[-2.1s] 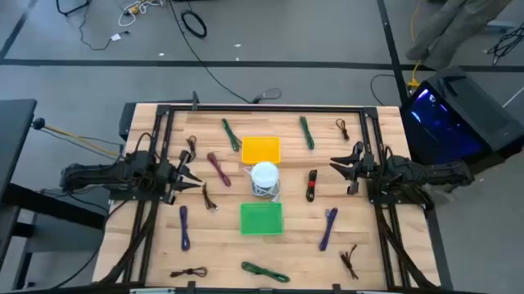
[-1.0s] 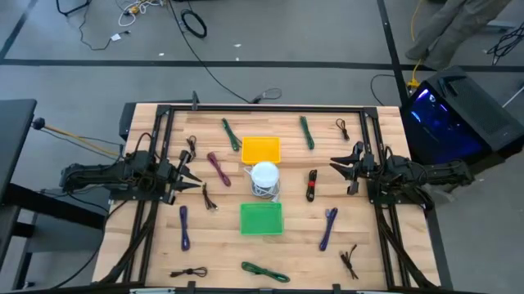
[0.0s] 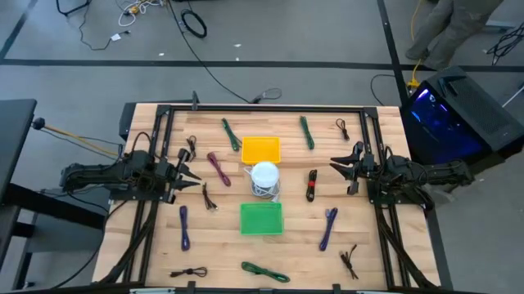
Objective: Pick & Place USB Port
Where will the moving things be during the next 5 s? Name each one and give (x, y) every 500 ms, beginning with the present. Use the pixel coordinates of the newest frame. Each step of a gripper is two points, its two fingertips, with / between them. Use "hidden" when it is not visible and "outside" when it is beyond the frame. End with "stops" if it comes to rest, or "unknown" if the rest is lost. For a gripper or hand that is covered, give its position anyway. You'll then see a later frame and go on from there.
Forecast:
robot's left gripper: (202, 179)/(200, 183) (202, 177)/(200, 181) (203, 176)/(201, 179) (205, 165)/(204, 169) (204, 157)/(204, 160) stops
robot's right gripper: (330, 164)/(331, 160) (330, 163)/(331, 159) (333, 158)/(333, 154) (347, 141)/(348, 138) (346, 132)/(348, 128) (334, 97)/(338, 95) (337, 114)/(340, 111) (331, 123)/(335, 121) (341, 132)/(348, 128) (340, 138)/(348, 133) (342, 139)/(346, 136)

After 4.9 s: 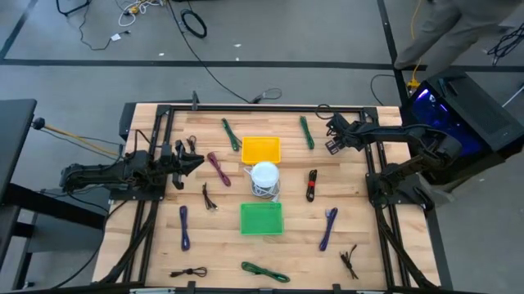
black bundled cable: hidden hidden (310, 128) (276, 139) (265, 143) (264, 141) (264, 146) (261, 158) stops
robot's right gripper: (341, 139)/(347, 136) (344, 138)/(345, 137) (316, 131)/(316, 130) (282, 146)/(282, 146) (271, 153)/(271, 153) (274, 146)/(274, 146) (271, 147)/(273, 143) (282, 129)/(286, 123) (302, 130)/(307, 125) (301, 135)/(310, 127) (306, 135)/(310, 130)

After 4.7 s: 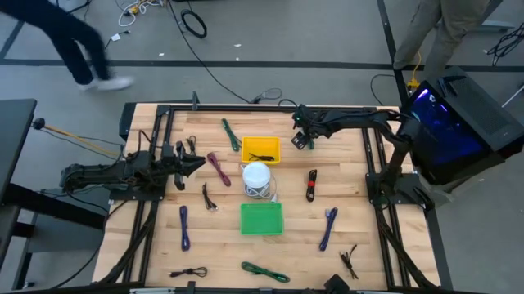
green bundled cable: (307, 132) (303, 137) (299, 141) (292, 151) (277, 183) (261, 214) stops
robot's left gripper: (206, 159)/(206, 162) (206, 159)/(206, 162) (206, 159)/(206, 162) (206, 159)/(206, 162) (206, 159)/(206, 162) (206, 159)/(206, 162) (206, 160)/(206, 163) (206, 160)/(206, 163) (206, 160)/(206, 163) (205, 148)/(206, 151) (217, 137)/(218, 140)
robot's right gripper: (302, 137)/(310, 129) (308, 133)/(309, 133) (308, 125)/(308, 125) (293, 165)/(293, 165) (270, 220)/(270, 220) (260, 222)/(260, 222) (258, 220)/(258, 217) (255, 217)/(256, 210) (263, 190)/(264, 182) (284, 181)/(286, 173) (278, 182)/(280, 175)

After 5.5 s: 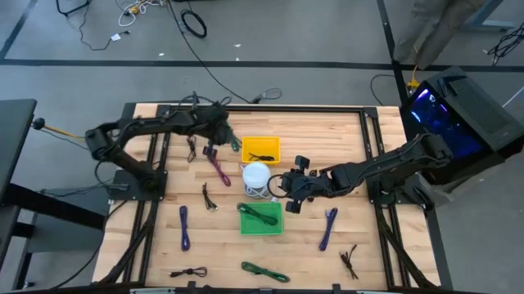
green bundled cable: (232, 136) (232, 136) (232, 136) (232, 136) (232, 136) (232, 136) (232, 136) (232, 136) (224, 130) (221, 149) (228, 199)
yellow tray: (261, 150) (261, 150) (261, 150) (261, 150) (261, 150) (261, 150) (265, 149) (274, 147) stops
robot's left gripper: (228, 135)/(227, 139) (227, 132)/(226, 135) (228, 124)/(228, 127) (235, 124)/(234, 129) (232, 122)/(230, 131) (232, 132)/(229, 139) (232, 137)/(230, 141) (226, 139)/(226, 139) (223, 126)/(223, 126) (214, 145)/(214, 145) (228, 203)/(228, 203)
robot's right gripper: (279, 186)/(281, 179) (279, 188)/(281, 181) (278, 188)/(280, 181) (280, 191)/(281, 183) (281, 195)/(282, 187) (280, 196)/(281, 188) (280, 196)/(281, 188) (280, 196)/(281, 188) (280, 191)/(281, 184) (283, 173)/(285, 166) (283, 167)/(285, 160)

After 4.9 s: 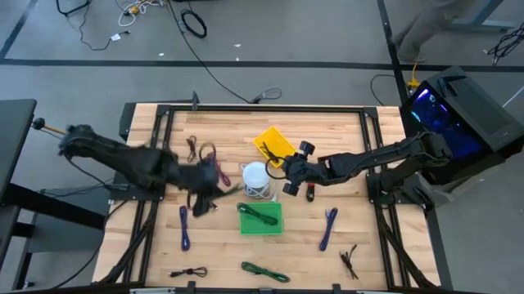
green bundled cable: (224, 194) (247, 216) hidden hidden hidden hidden (253, 219) stops
robot's left gripper: (225, 195)/(225, 195) (239, 221)/(239, 221) (245, 217)/(245, 217) (251, 216)/(251, 216) (249, 216)/(249, 217) (255, 216)/(254, 219) (253, 198)/(252, 204) (222, 161)/(224, 166) (183, 146)/(187, 149) (186, 146)/(191, 147) (188, 148)/(197, 149)
robot's right gripper: (282, 167)/(285, 160) (286, 161)/(289, 155) (295, 150)/(298, 143) (296, 146)/(299, 140) (294, 144)/(297, 138) (293, 144)/(297, 138) (295, 147)/(298, 141) (301, 153)/(304, 147) (295, 147)/(298, 141) (293, 152)/(296, 146) (292, 156)/(295, 149)

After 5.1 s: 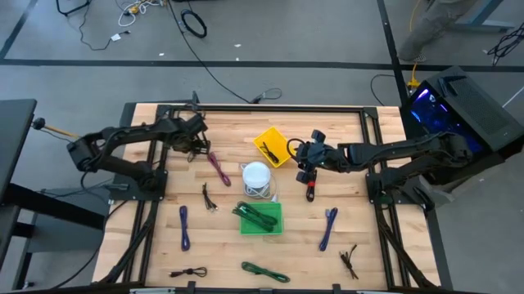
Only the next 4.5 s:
black bundled cable: (192, 148) (193, 143) (195, 138) (215, 139) (240, 141) (264, 143) (272, 145) (271, 146) (269, 148) (266, 151)
yellow tray: (274, 147) (274, 147) (274, 147) (274, 147) (274, 147) (274, 147) (274, 147) (274, 147) (270, 150) (265, 154)
robot's left gripper: (189, 149)/(198, 150) (189, 149)/(194, 150) (196, 142)/(197, 142) (228, 124)/(228, 125) (250, 128)/(250, 129) (264, 136)/(264, 136) (268, 141)/(268, 142) (268, 148)/(267, 148) (262, 153)/(261, 154) (258, 159)/(258, 160)

